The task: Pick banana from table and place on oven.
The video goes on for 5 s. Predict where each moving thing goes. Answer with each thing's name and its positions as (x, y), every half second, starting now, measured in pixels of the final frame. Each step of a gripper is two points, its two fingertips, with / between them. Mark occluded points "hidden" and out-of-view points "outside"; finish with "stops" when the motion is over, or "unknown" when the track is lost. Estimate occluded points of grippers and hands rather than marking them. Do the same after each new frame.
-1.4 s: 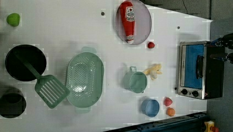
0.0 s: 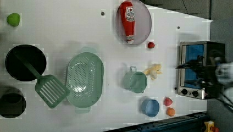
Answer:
peeled toy banana: (153, 71) (153, 71) (153, 71) (155, 71) (157, 70) (176, 63) (216, 60) (225, 63) (222, 71) (219, 75) (217, 72)
black robot gripper: (176, 68)/(182, 82) (162, 64)/(170, 76) (153, 67)/(161, 79) (151, 70)/(158, 77) (154, 69)/(160, 75) (172, 63)/(179, 70) (213, 59)/(219, 65) (223, 62)/(228, 68) (220, 70)/(224, 75) (217, 72)/(222, 78) (215, 66)/(220, 74)

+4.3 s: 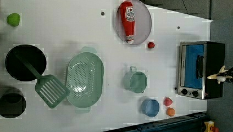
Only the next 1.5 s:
peeled toy banana: (220, 76) (218, 73) (216, 70) (214, 68)
black robot gripper: (218, 74)/(222, 80) (216, 68)/(221, 75) (214, 62)/(219, 71) (212, 56)/(217, 66)

